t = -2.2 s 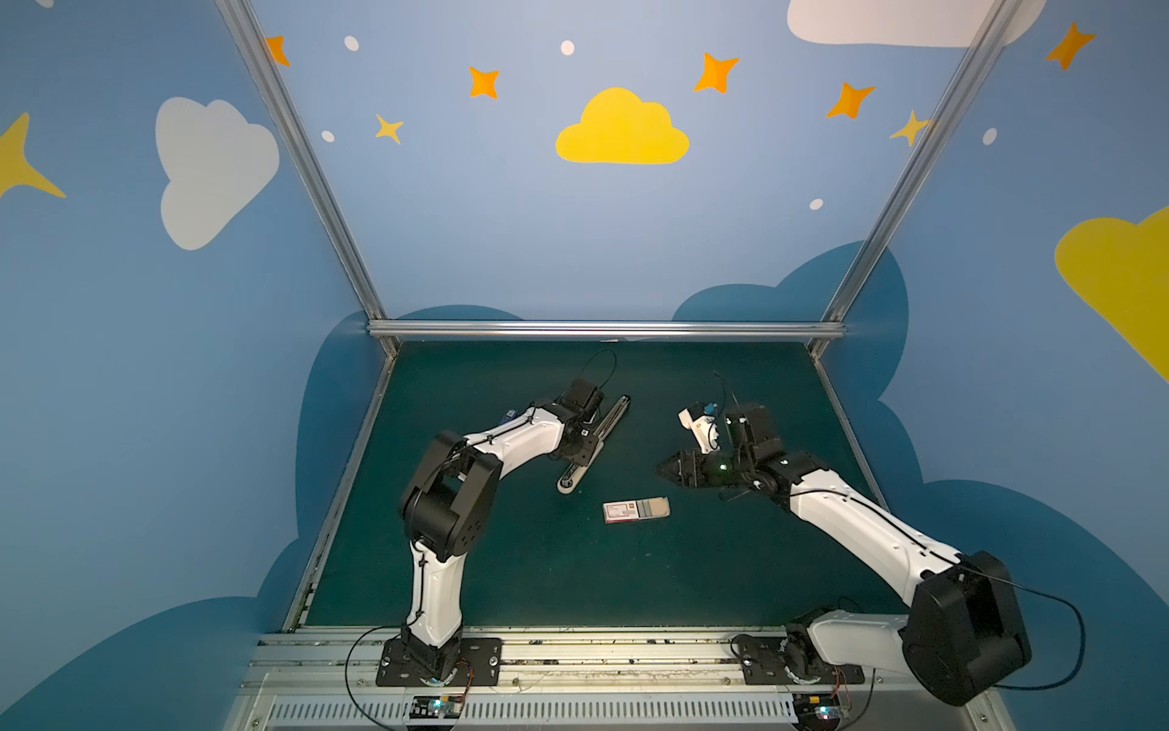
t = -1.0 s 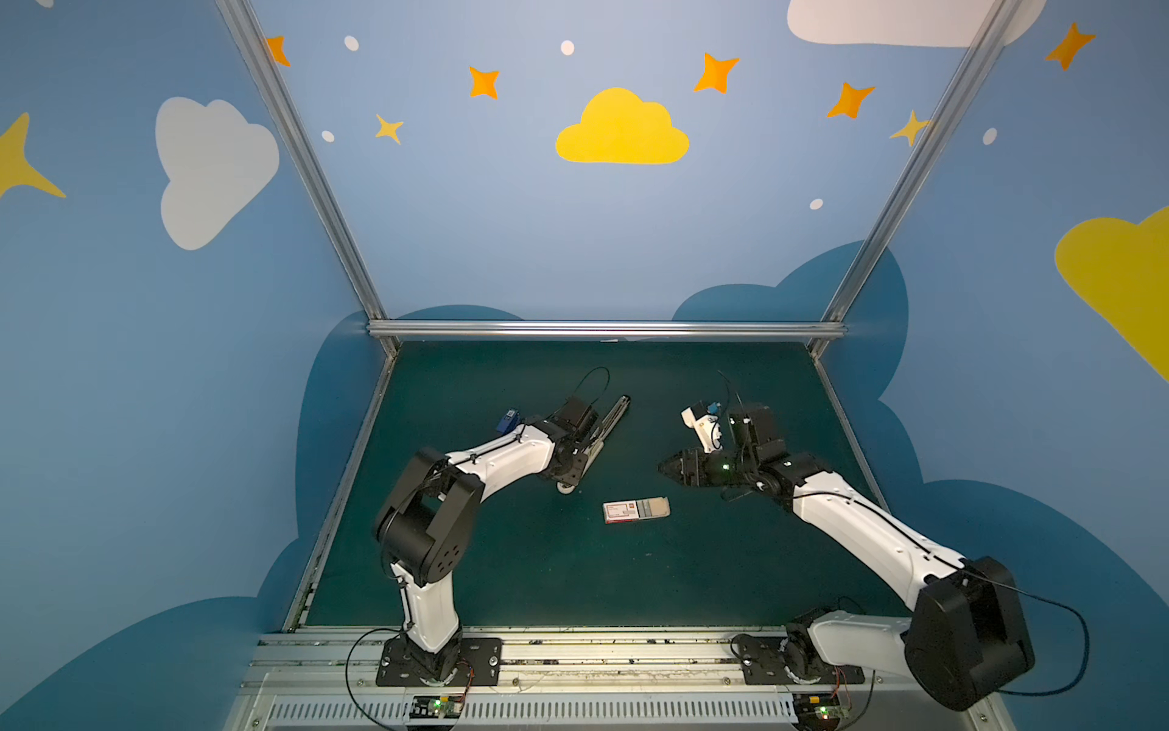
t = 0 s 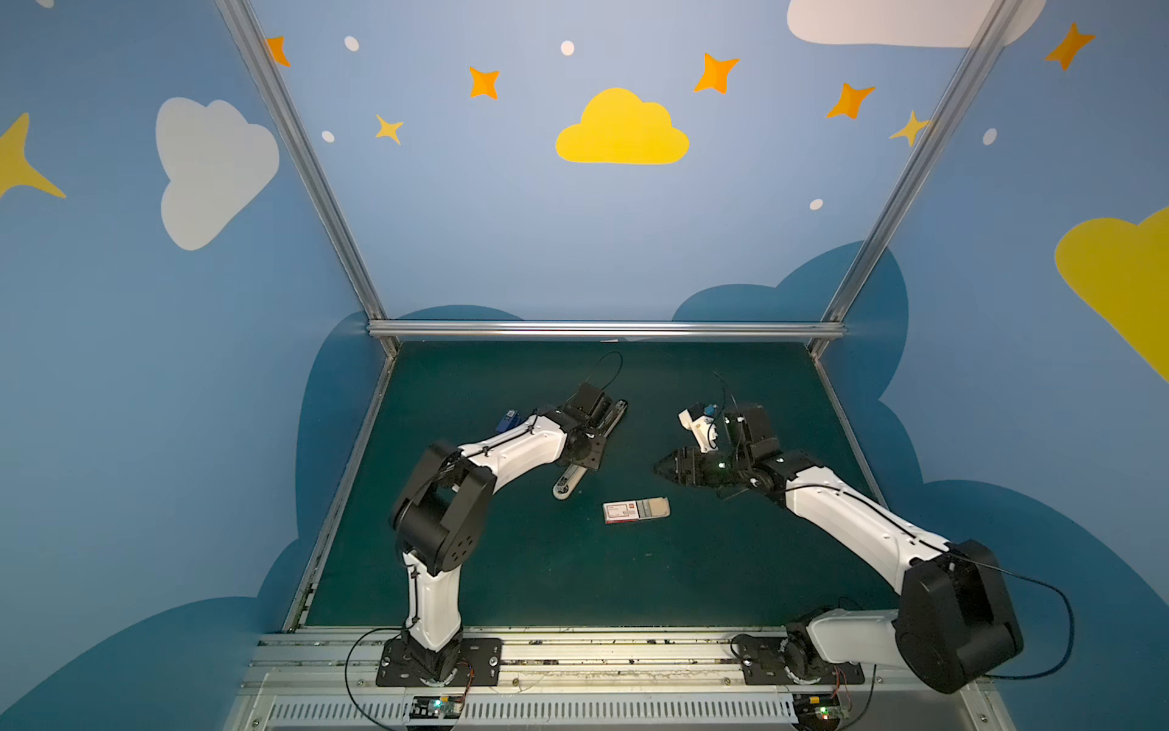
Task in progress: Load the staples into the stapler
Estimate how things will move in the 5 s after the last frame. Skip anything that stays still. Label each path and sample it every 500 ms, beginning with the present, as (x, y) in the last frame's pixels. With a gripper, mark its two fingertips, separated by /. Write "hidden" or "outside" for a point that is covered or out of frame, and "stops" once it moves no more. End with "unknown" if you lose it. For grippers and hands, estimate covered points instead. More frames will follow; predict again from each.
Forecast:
left gripper: (583, 462)/(597, 466) (584, 453)/(600, 458) (584, 451)/(603, 457) (585, 449)/(605, 454) (588, 445)/(608, 450) (587, 449)/(607, 454) (592, 455)/(611, 460) (594, 457)/(612, 462) (588, 466)/(605, 473) (579, 482)/(593, 492) (570, 498)/(581, 510)
right gripper: (654, 466)/(654, 473) (654, 464)/(654, 472) (650, 451)/(652, 459) (646, 438)/(648, 446) (642, 434)/(644, 442) (638, 422)/(640, 432) (632, 412)/(634, 425) (629, 406)/(632, 420) stops

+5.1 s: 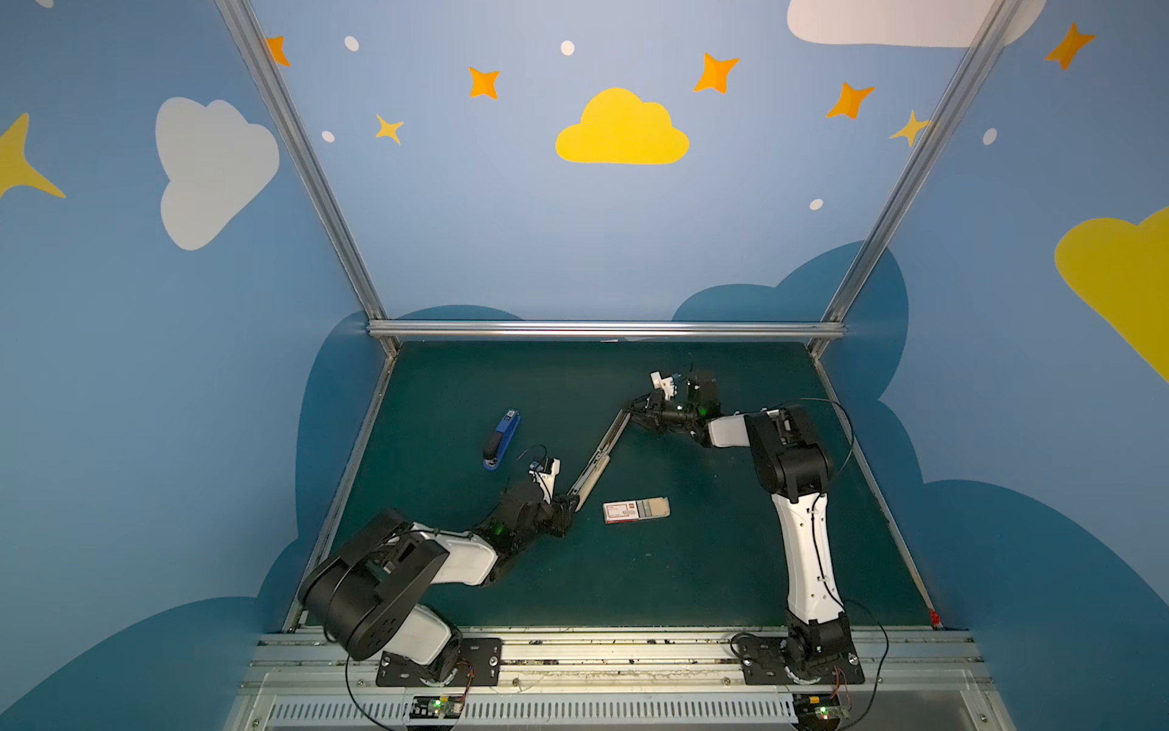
left gripper: (568, 501)/(579, 514) (571, 503)/(583, 515) (573, 501)/(585, 511) (573, 498)/(586, 508) (570, 495)/(583, 506) (566, 493)/(579, 504) (564, 488)/(577, 501) (564, 484)/(577, 497) (564, 482)/(577, 495) stops
right gripper: (625, 406)/(630, 417) (625, 406)/(630, 417) (625, 406)/(630, 417) (621, 401)/(626, 411) (613, 392)/(617, 403) (606, 392)/(609, 402) (600, 395)/(604, 406) (590, 400)/(595, 413) (586, 404)/(592, 417) (581, 411)/(588, 424) (579, 417)/(586, 428)

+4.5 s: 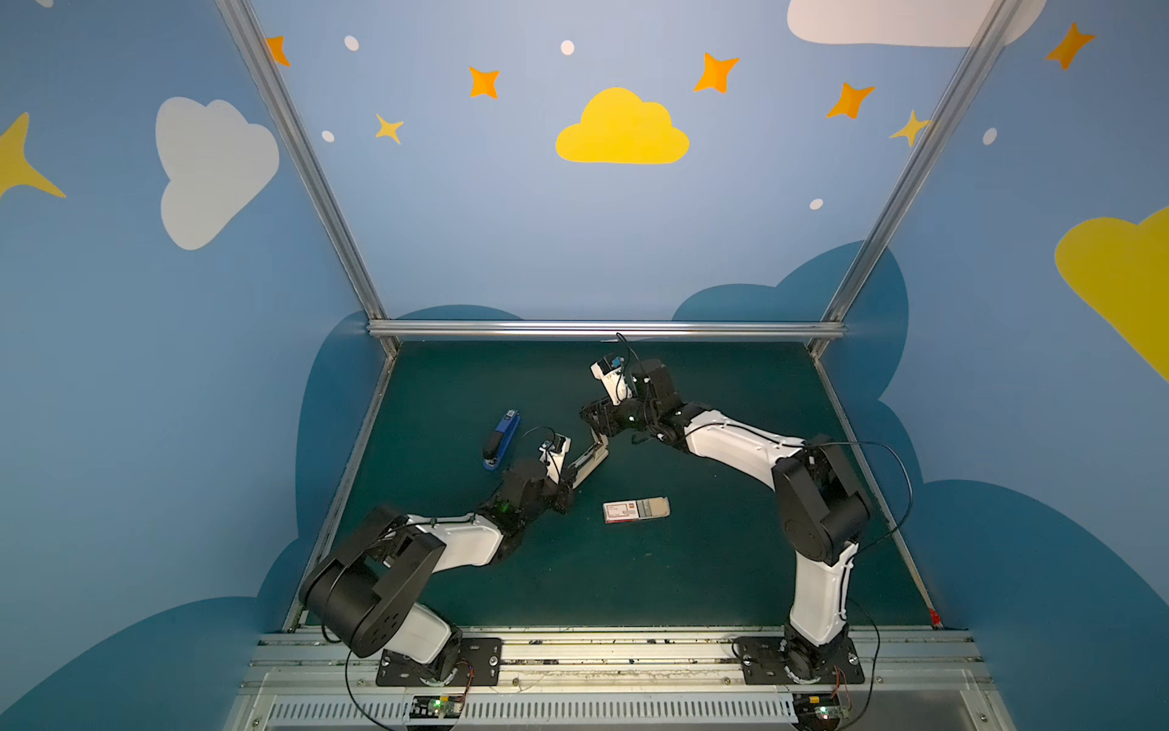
left gripper: (563, 477)/(575, 490) (563, 473)/(575, 486) (561, 471)/(574, 484) (561, 470)/(574, 482) (561, 470)/(574, 483) (561, 471)/(574, 486) (565, 469)/(579, 480) (568, 460)/(584, 467) (569, 456)/(585, 462) stops
right gripper: (581, 411)/(588, 424) (579, 417)/(586, 428) (575, 422)/(583, 433) (570, 429)/(577, 440) (568, 440)/(575, 451) (574, 451)/(581, 462) (601, 449)/(609, 463) (615, 453)/(622, 466) (621, 457)/(628, 469) (629, 464)/(636, 476) (634, 476)/(642, 487)

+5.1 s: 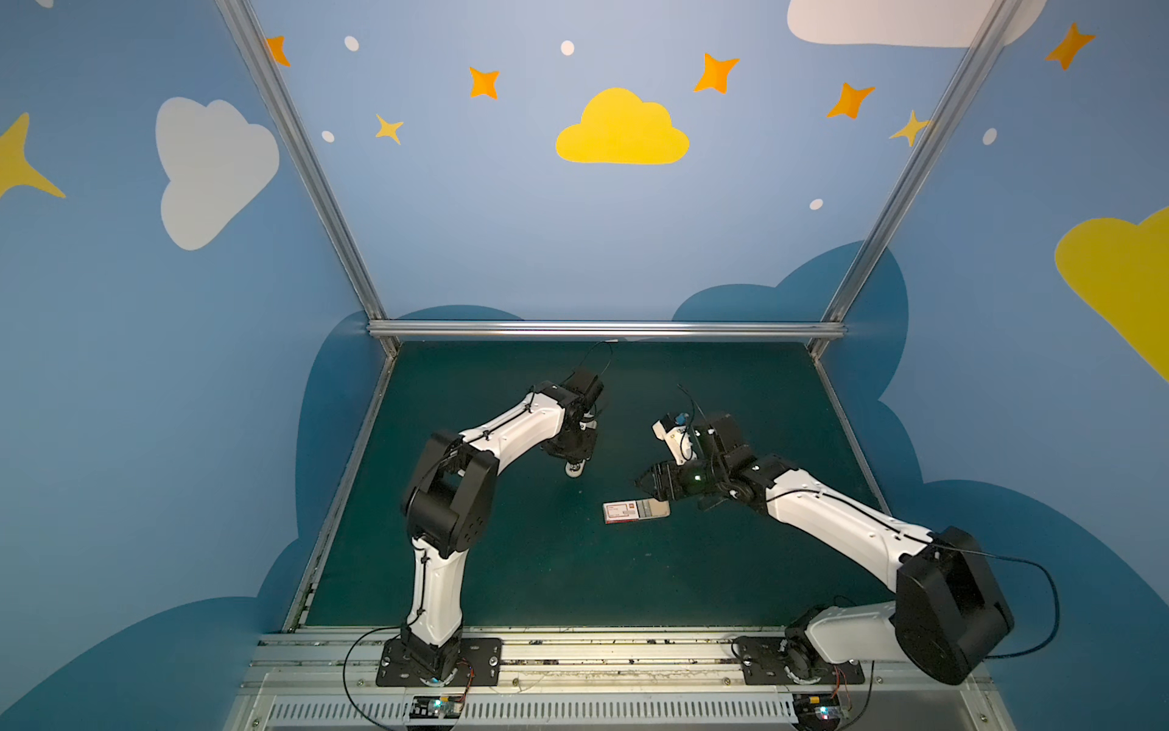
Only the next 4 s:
beige and black stapler: (581, 446) (581, 446) (581, 446) (581, 446) (568, 444) (563, 443) stops
left gripper: (568, 455)/(590, 459) (568, 455)/(590, 459) (568, 455)/(590, 459) (568, 455)/(590, 459) (553, 450)/(577, 453) (548, 444)/(562, 461) (543, 439)/(547, 468) (490, 447)/(511, 461) (447, 457)/(484, 454)
right gripper: (636, 479)/(643, 490) (637, 479)/(645, 490) (641, 477)/(648, 488) (641, 477)/(648, 488) (641, 477)/(648, 488) (648, 472)/(655, 484) (655, 466)/(661, 480) (699, 452)/(704, 468) (737, 450)/(744, 465)

